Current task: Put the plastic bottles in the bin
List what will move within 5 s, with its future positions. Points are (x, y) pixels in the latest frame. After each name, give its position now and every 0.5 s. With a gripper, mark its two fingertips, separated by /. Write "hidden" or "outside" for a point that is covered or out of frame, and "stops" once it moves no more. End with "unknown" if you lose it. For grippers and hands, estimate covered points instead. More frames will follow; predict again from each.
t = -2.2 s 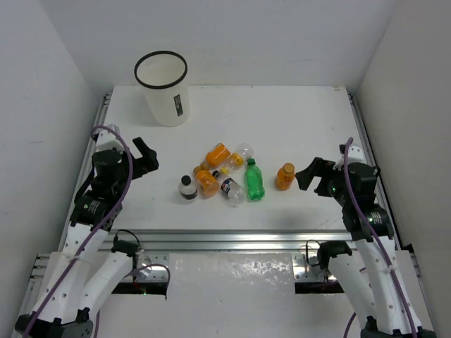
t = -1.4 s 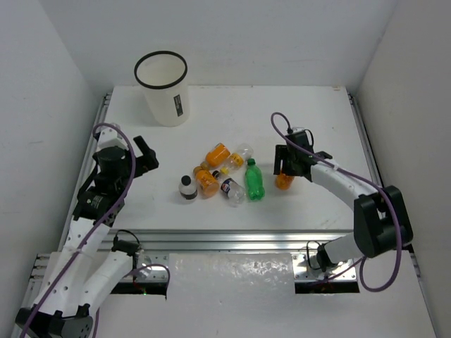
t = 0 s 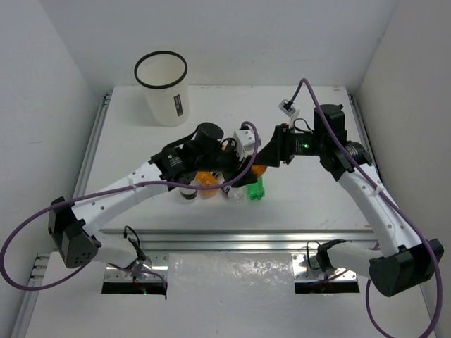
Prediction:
orange juice bottle: (259, 166) (243, 130) hidden (169, 88) hidden hidden hidden hidden hidden hidden hidden
green bottle: (254, 180) (254, 180) (254, 180) (256, 180) (260, 180) (262, 172) (257, 156) (208, 102) (165, 71) (172, 87) (172, 87)
robot's left gripper: (252, 169)/(257, 178) (172, 79)/(187, 76) (142, 67)/(164, 58) (151, 78)/(175, 67) (177, 140)/(199, 133) (227, 154)/(243, 157) (263, 162)/(268, 167) (181, 64)/(194, 57) (147, 56)/(168, 45) (120, 70)/(144, 56) (146, 143)/(168, 137)
robot's right gripper: (251, 161)/(256, 158) (286, 150)/(306, 155) (274, 179)/(293, 182) (250, 192)/(271, 189) (252, 183)/(264, 181) (259, 175)/(268, 170) (251, 182)/(257, 174) (274, 165)/(298, 162) (263, 179)/(285, 173) (234, 184)/(251, 174) (228, 197)/(239, 189)

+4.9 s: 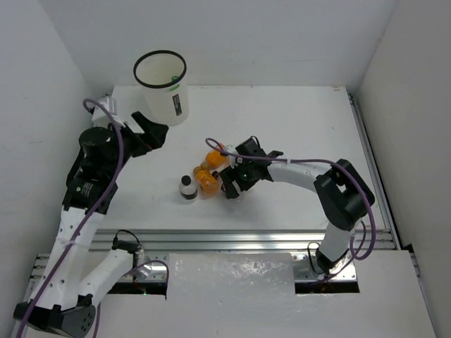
clear Pepsi bottle: (230, 187) (232, 176) (237, 156) (228, 133) (161, 53) hidden hidden hidden hidden hidden hidden
clear bottle with yellow cap: (237, 159) (242, 161) (250, 166) (250, 169) (246, 163) (246, 163) (251, 167) (257, 173) (240, 164) (196, 104) (163, 62)
robot's left gripper: (144, 133)/(166, 126) (166, 148)/(185, 149) (229, 154)/(238, 162) (224, 101)/(233, 100) (143, 50)/(162, 39) (129, 50)/(157, 34) (145, 128)/(170, 118) (198, 135)/(216, 136) (246, 158)/(258, 165) (228, 115)/(241, 115) (151, 41)/(165, 32)
robot's right gripper: (228, 196)/(240, 186) (238, 189)/(248, 182) (235, 180)/(241, 170) (247, 169)/(266, 158) (261, 177)/(285, 173) (244, 167)/(267, 170) (243, 165)/(260, 172) (246, 175)/(257, 173) (238, 180)/(244, 169) (250, 169)/(270, 158) (268, 179)/(291, 175)

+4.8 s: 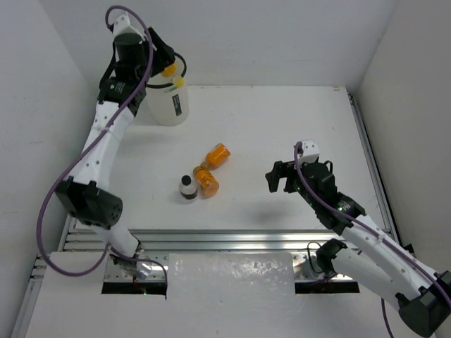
clear bottle with yellow cap: (168, 67) (154, 55) hidden hidden hidden hidden hidden hidden hidden hidden hidden
orange bottle with white label: (206, 181) (206, 181) (206, 181) (206, 181) (205, 180) (207, 175) (206, 158) (202, 136) (167, 68) (165, 64) (164, 66)
robot's left gripper: (159, 58)/(173, 50) (138, 38)/(152, 30) (131, 60)/(156, 47) (138, 145)/(161, 138) (142, 164)/(166, 158) (149, 162)/(171, 158) (182, 143)/(194, 144) (219, 146)/(222, 149) (145, 45)/(156, 37) (140, 61)/(162, 50) (80, 109)/(104, 95)
robot's right gripper: (267, 174)/(291, 170) (263, 188)/(285, 183) (230, 182)/(249, 176) (202, 182)/(220, 177) (203, 190)/(219, 186) (207, 184)/(219, 181) (209, 163)/(217, 155) (211, 169)/(218, 156) (249, 163)/(272, 160) (241, 174)/(263, 172) (211, 153)/(232, 158)

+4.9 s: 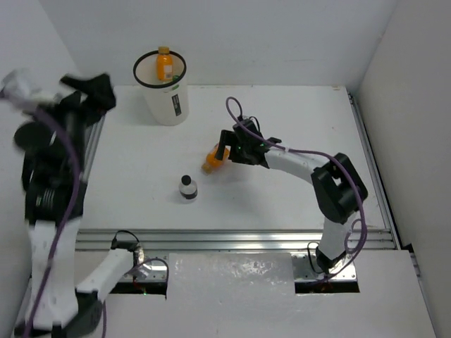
orange juice bottle: (216, 158) (219, 158) (228, 160) (235, 159) (187, 95) (156, 71) (159, 80) (160, 85) stops
clear bottle with black label: (187, 189) (187, 189) (187, 189) (187, 189) (187, 189) (187, 189) (187, 189) (189, 189) (225, 173) (242, 169) (247, 170)
robot's left gripper: (88, 89)/(113, 73) (133, 148)/(157, 139) (176, 141)/(192, 140) (233, 156)/(243, 161) (207, 102)/(221, 99) (133, 49)/(147, 39) (108, 73)/(131, 55) (123, 154)/(147, 144) (201, 152)/(218, 162) (240, 179)/(248, 197) (244, 175)/(247, 180)
robot's right gripper: (216, 156)/(237, 160) (209, 160)/(224, 162) (225, 174)/(236, 167) (228, 172)/(235, 159) (245, 161)/(267, 152) (251, 186)/(273, 180) (216, 189)/(232, 177) (181, 189)/(189, 180) (234, 147)/(239, 147) (241, 173)/(242, 171) (244, 163)/(249, 154)

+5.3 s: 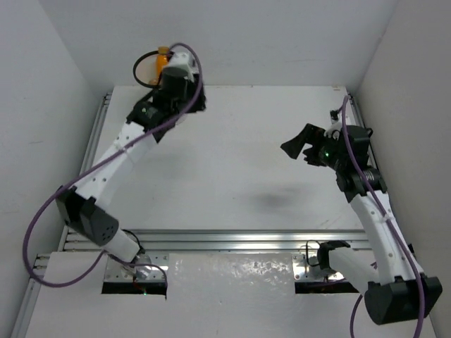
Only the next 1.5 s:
robot's left gripper: (197, 99)/(205, 99) (144, 72)/(164, 65) (127, 76)/(155, 64) (120, 167)/(146, 158)
robot's right gripper: (282, 145)/(302, 150) (284, 173)/(304, 176) (286, 172)/(308, 173) (295, 181)/(318, 178)

